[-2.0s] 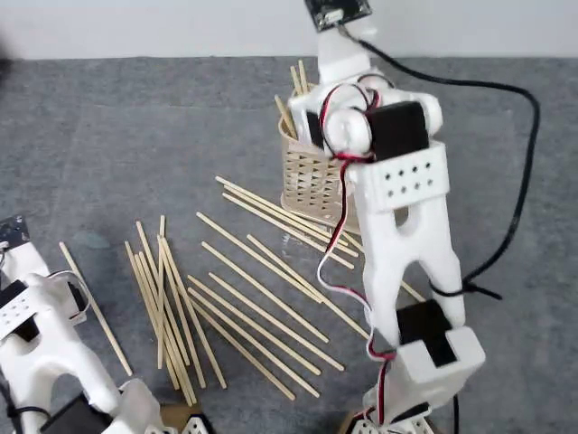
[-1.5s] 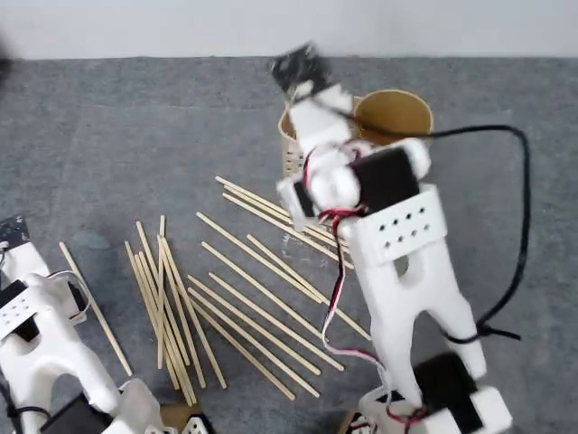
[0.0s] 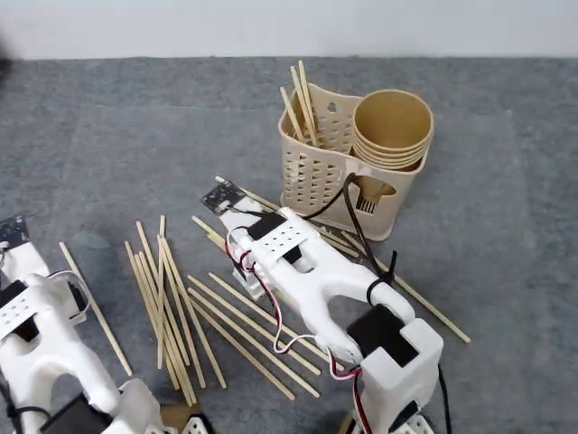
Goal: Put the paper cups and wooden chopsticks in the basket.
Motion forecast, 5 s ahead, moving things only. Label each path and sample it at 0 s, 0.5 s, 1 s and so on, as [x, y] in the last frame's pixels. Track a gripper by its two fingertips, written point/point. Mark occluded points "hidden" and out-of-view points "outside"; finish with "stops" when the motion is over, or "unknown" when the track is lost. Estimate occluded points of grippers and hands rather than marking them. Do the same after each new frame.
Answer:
wooden chopstick: [252, 265] [253, 251] [252, 220] [264, 189] [286, 163] [309, 137] [315, 130] stops
wooden chopstick: [282, 211] [282, 211] hidden hidden hidden [282, 211] [282, 211] hidden hidden [282, 226] hidden
wooden chopstick: [291, 221] [291, 221] hidden hidden hidden [291, 221] [291, 221] [291, 221] [288, 226] [285, 232] hidden
wooden chopstick: hidden hidden hidden hidden hidden [288, 231] [288, 231] [288, 231] [285, 235] [281, 245] [276, 260]
wooden chopstick: hidden [275, 285] hidden hidden hidden [299, 262] [299, 262] [299, 262] [296, 260] [289, 259] [277, 271]
wooden chopstick: [266, 287] [250, 282] [242, 278] stops
right gripper: [255, 289]/[275, 269] [257, 264]/[266, 256] [251, 226]/[259, 218] [256, 181]/[269, 174] [270, 136]/[292, 130] [283, 90]/[316, 86] [263, 165]/[294, 151] [242, 238]/[271, 216] [246, 243]/[271, 222] [254, 245]/[274, 228] [257, 262]/[268, 252]

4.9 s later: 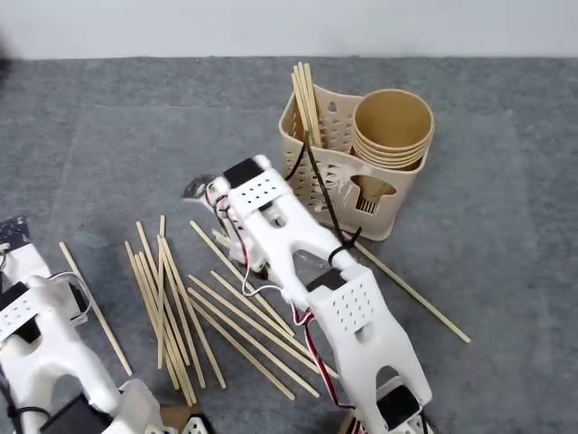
wooden chopstick: hidden [256, 228] [235, 176] [229, 135] [275, 112] [321, 89] [315, 125] hidden [318, 132] stops
wooden chopstick: hidden [260, 241] [248, 187] [238, 145] [282, 122] [325, 99] [323, 130] hidden [323, 132] stops
wooden chopstick: [275, 262] [280, 251] [255, 218] [247, 231] stops
wooden chopstick: [276, 271] [277, 270] [272, 269] [253, 262] stops
left gripper: [52, 304]/[65, 297] [52, 304]/[65, 297] [52, 304]/[65, 297] [52, 304]/[65, 297] [52, 304]/[65, 297] [52, 304]/[65, 297] [52, 297]/[66, 291] [62, 281]/[84, 275] [111, 271]/[147, 269] [122, 290]/[158, 289] [125, 296]/[159, 296]
right gripper: [260, 269]/[271, 259] [247, 231]/[256, 223] [226, 179]/[234, 171] [208, 123]/[217, 116] [262, 107]/[271, 102] [316, 90]/[326, 88] [311, 128]/[332, 123] [311, 180]/[337, 171] [339, 231]/[365, 223] [367, 235]/[394, 229] [373, 234]/[400, 229]

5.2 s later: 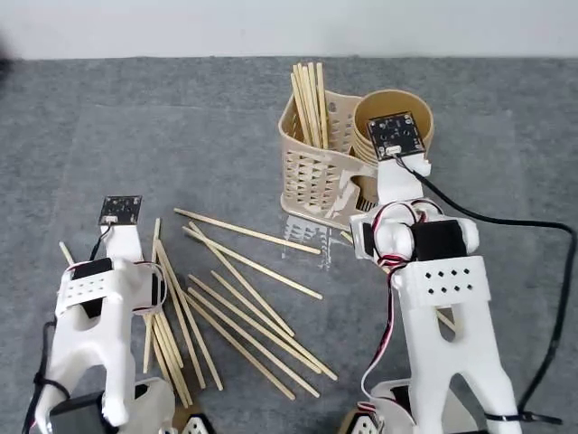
wooden chopstick: [157, 295] [154, 288] [162, 255] [170, 223] [210, 131] [262, 47] [300, 67] [310, 99] [307, 132] stops
wooden chopstick: [152, 296] [151, 285] [161, 281] [171, 277] stops
wooden chopstick: [148, 316] [135, 316] [139, 317] stops
wooden chopstick: [190, 315] [185, 318] [197, 315] [208, 311] stops
left gripper: [126, 298]/[159, 298] [144, 286]/[161, 287] [155, 256]/[167, 257] [166, 226]/[174, 227] [206, 119]/[216, 120] [258, 24]/[271, 26] [293, 59]/[307, 62] [271, 93]/[293, 96] [142, 129]/[178, 125] [75, 212]/[110, 204] [61, 243]/[95, 233]
right gripper: [376, 233]/[403, 229] [376, 233]/[403, 229] [382, 232]/[409, 229] [388, 232]/[415, 229] [393, 231]/[420, 229] [398, 231]/[425, 230] [398, 231]/[425, 230] [395, 232]/[422, 230] [360, 243]/[389, 236] [267, 278]/[297, 254] [233, 284]/[261, 256]

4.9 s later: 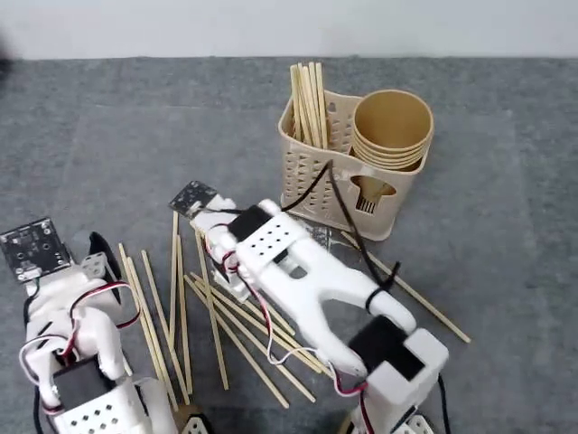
wooden chopstick: [252, 232] [255, 244] [258, 250] [262, 233] [266, 216] [267, 210] stops
wooden chopstick: [259, 262] [256, 263] [254, 249] [259, 177] [264, 106] [291, 59] [310, 91] [313, 130] stops
wooden chopstick: [242, 278] [246, 271] [250, 251] [256, 179] [261, 108] [288, 60] [306, 92] [306, 130] stops
left gripper: [60, 242]/[94, 231] [65, 247]/[98, 237] [69, 252]/[101, 242] [70, 252]/[102, 243] [72, 253]/[103, 244] [72, 253]/[103, 244] [72, 253]/[103, 244] [74, 255]/[105, 247] [80, 256]/[114, 251] [91, 265]/[135, 262] [104, 282]/[156, 281]
right gripper: [231, 286]/[262, 255] [241, 277]/[260, 258] [250, 255]/[259, 246] [251, 182]/[263, 174] [252, 109]/[267, 101] [281, 63]/[299, 57] [305, 85]/[326, 79] [299, 155]/[328, 143] [290, 248]/[318, 233] [296, 258]/[323, 242] [296, 258]/[323, 242]

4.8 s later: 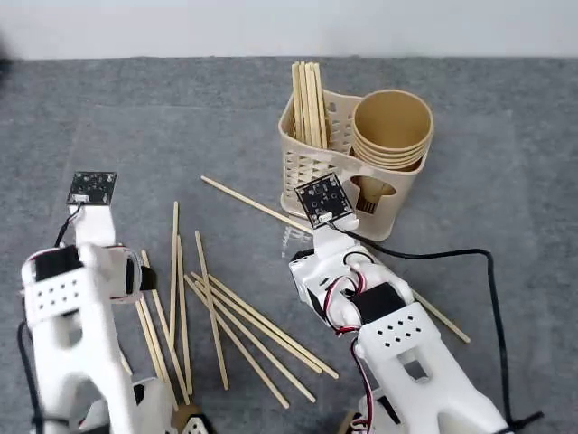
wooden chopstick: [96, 308] [96, 308] [73, 308] [79, 291] [138, 250] [164, 200] [230, 134] [296, 68] [299, 114] [299, 133] [298, 134]
wooden chopstick: [143, 317] [147, 317] [145, 313] [136, 306] stops
wooden chopstick: [153, 334] [156, 333] [151, 326] [147, 310] [155, 301] stops
wooden chopstick: [165, 327] [166, 327] [159, 324] [153, 315] [160, 309] stops
left gripper: [101, 280]/[155, 278] [108, 285]/[158, 284] [116, 282]/[157, 282] [129, 259]/[153, 260] [142, 209]/[153, 210] [168, 140]/[179, 141] [227, 72]/[238, 73] [285, 5]/[296, 5] [259, 27]/[285, 23] [183, 97]/[222, 93] [138, 168]/[182, 169]
right gripper: [296, 258]/[323, 242] [296, 258]/[323, 242] [296, 258]/[323, 242] [296, 258]/[323, 242] [299, 254]/[327, 239] [310, 244]/[338, 233] [324, 236]/[353, 229] [338, 228]/[368, 226] stops

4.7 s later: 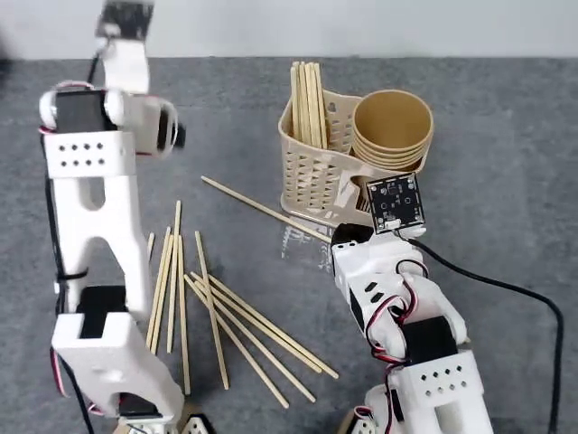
wooden chopstick: [173, 276] [173, 276] [173, 276] [168, 278] [165, 274] [163, 273] [163, 274] [167, 273] [167, 272] [167, 270] [164, 264]
wooden chopstick: [139, 306] [139, 306] [139, 306] [147, 304] [150, 299] [148, 299] [148, 299] [150, 299] [140, 296] [114, 293] [115, 281]
wooden chopstick: [183, 315] [183, 315] [182, 315] [182, 315] [170, 311] stops
left gripper: [140, 137]/[183, 136] [136, 189]/[180, 191] [132, 240]/[177, 246] [146, 266]/[178, 272] [163, 266]/[177, 270] [159, 266]/[177, 270] [155, 267]/[179, 272] [156, 266]/[180, 273] [157, 266]/[179, 273] [158, 265]/[176, 273] [158, 259]/[172, 266]

